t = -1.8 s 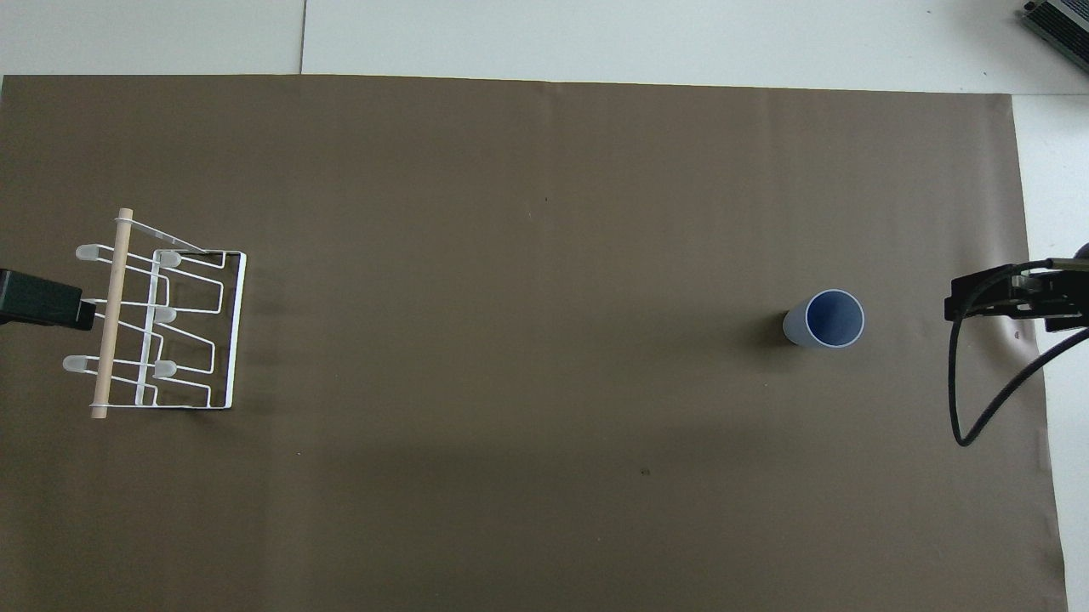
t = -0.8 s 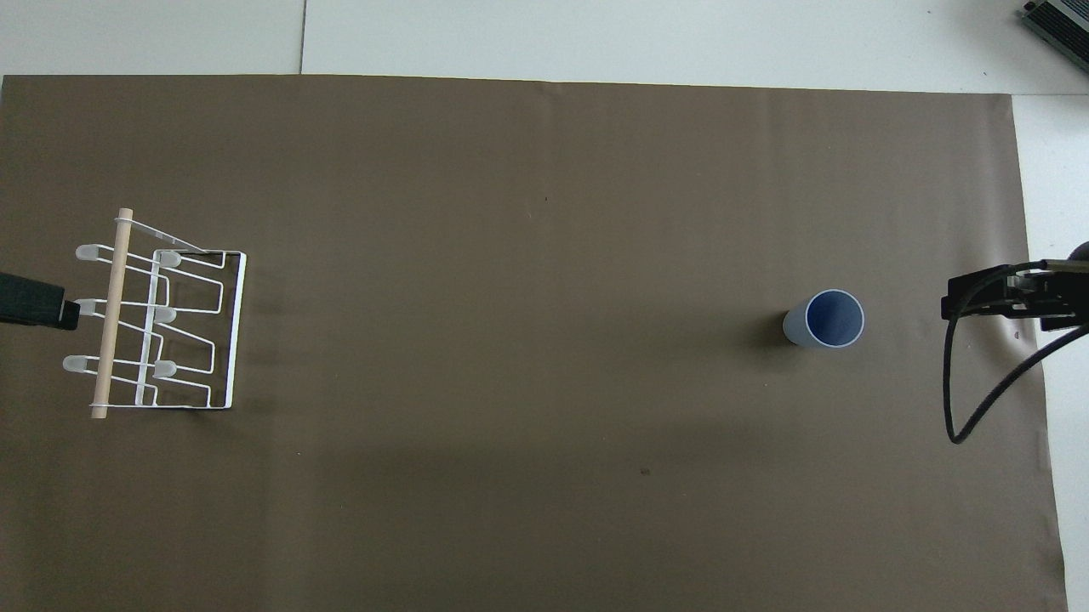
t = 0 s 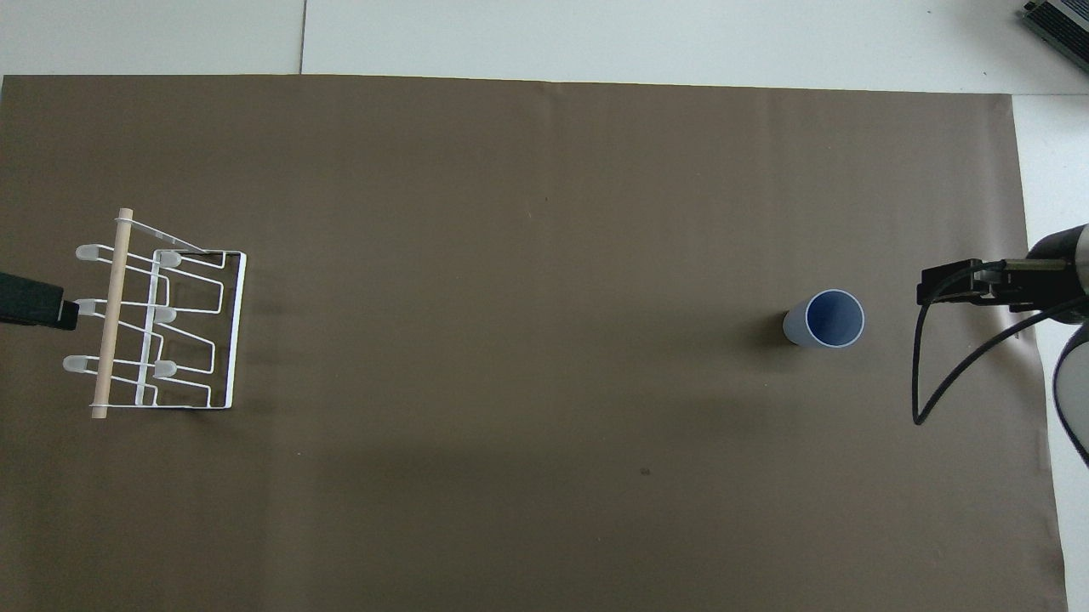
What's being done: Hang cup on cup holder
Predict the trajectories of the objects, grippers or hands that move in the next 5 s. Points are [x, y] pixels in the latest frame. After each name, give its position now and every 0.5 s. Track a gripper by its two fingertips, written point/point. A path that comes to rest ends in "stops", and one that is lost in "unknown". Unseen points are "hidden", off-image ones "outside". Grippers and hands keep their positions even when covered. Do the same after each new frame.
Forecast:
blue plastic cup: [824, 320] [824, 320] [824, 320] [824, 320] [824, 320] [823, 317] [807, 282] [761, 247] [677, 242] [602, 253] [544, 266]
robot's left gripper: [63, 315]/outside [62, 314]/outside [62, 314]/outside [62, 315]/outside [62, 315]/outside [62, 315]/outside [62, 315]/outside [62, 315]/outside [145, 290]/[42, 315] [298, 220]/[238, 306] [404, 191]/[395, 308]
robot's right gripper: [1011, 303]/[923, 296] [954, 308]/[881, 308] [920, 314]/[855, 320] [899, 310]/[836, 314] [879, 315]/[835, 319] [859, 312]/[853, 312] [856, 287]/[853, 287] [805, 240]/[802, 240] [710, 255]/[708, 254] [645, 266]/[644, 264] [586, 285]/[586, 283]

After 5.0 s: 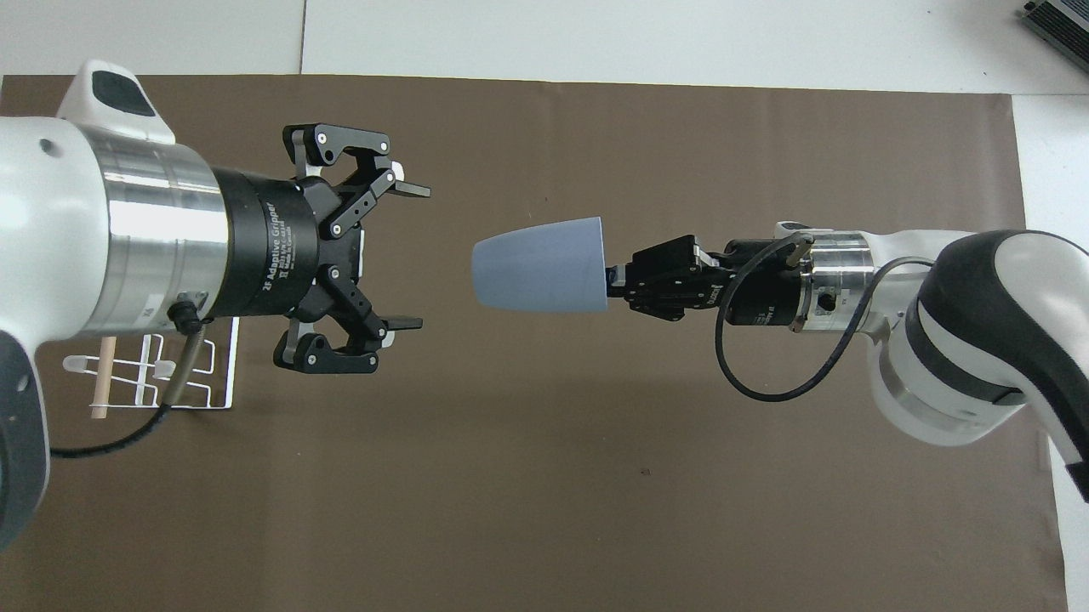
blue plastic cup: [541, 267] [521, 269] [522, 267] [524, 266] [526, 266] [523, 266] [490, 268] [401, 275] [303, 266] [195, 249] [109, 236]
robot's left gripper: [410, 193]/[402, 311] [479, 211]/[487, 319] [489, 196]/[506, 296] [513, 220]/[527, 317] [516, 229]/[525, 307] [515, 231]/[524, 308] [476, 223]/[482, 297] [368, 234]/[364, 301] [268, 224]/[253, 285] [166, 215]/[148, 275] [110, 199]/[92, 260]
robot's right gripper: [584, 285]/[584, 283] [565, 287]/[565, 285] [569, 282]/[569, 280] [568, 281]/[568, 279] [568, 283]/[568, 281] [577, 292]/[577, 264] [667, 299]/[646, 273] [785, 298]/[728, 293] [862, 290]/[790, 289] [933, 293]/[846, 286] [1044, 312]/[945, 296]

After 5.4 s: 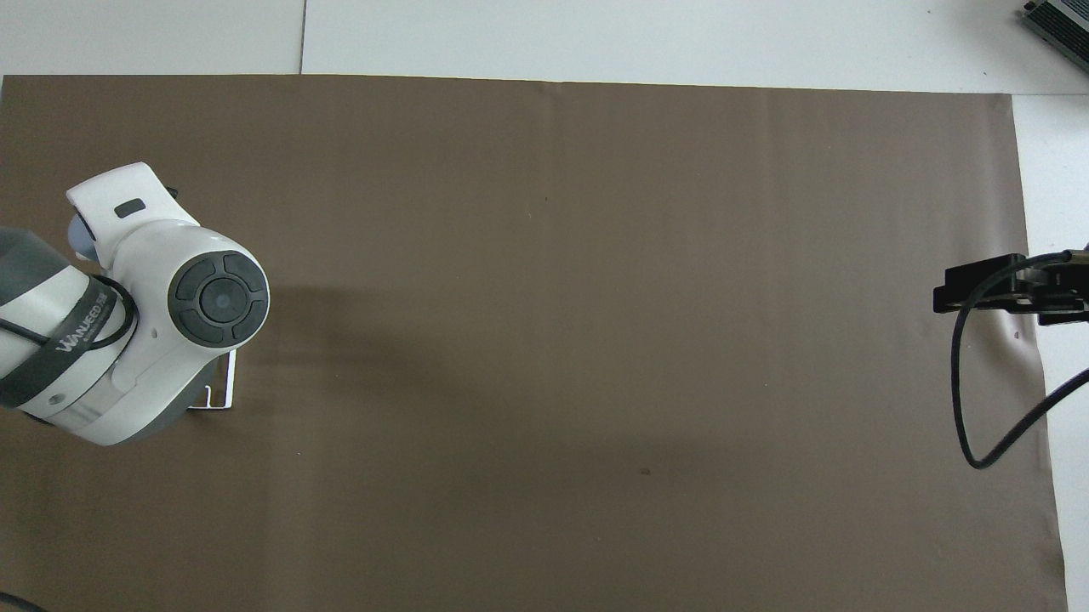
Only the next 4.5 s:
blue plastic cup: [106, 236] [131, 240] hidden hidden hidden [189, 267] stops
robot's left gripper: [136, 210]/[116, 267] [144, 214]/[125, 268] [151, 207]/[127, 273] [189, 203]/[155, 267] [223, 228]/[156, 278] [173, 234]/[75, 247] [159, 256]/[57, 253] [152, 255]/[51, 251] [90, 280]/outside [79, 299]/outside

